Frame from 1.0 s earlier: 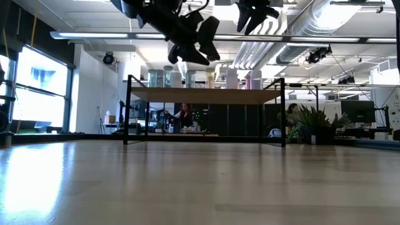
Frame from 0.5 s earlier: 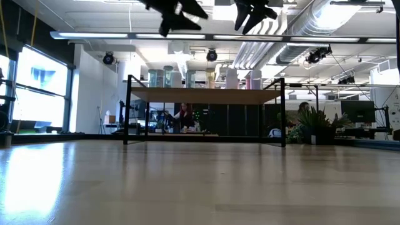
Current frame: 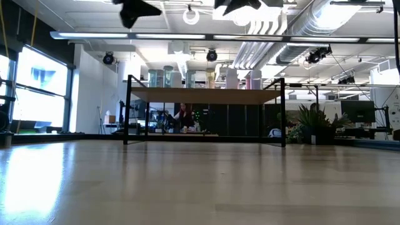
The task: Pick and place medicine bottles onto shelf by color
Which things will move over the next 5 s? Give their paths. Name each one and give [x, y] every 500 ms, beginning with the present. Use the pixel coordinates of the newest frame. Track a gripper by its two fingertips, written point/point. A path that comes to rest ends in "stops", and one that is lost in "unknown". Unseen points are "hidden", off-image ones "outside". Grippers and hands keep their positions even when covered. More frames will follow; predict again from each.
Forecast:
robot's left gripper: [164, 11]/outside [120, 15]/outside [105, 34]/[92, 17] [106, 52]/[94, 37] [107, 57]/[96, 45] stops
robot's right gripper: [217, 11]/[223, 18] outside outside outside outside outside [308, 32]/[304, 41] [313, 47]/[308, 56] stops

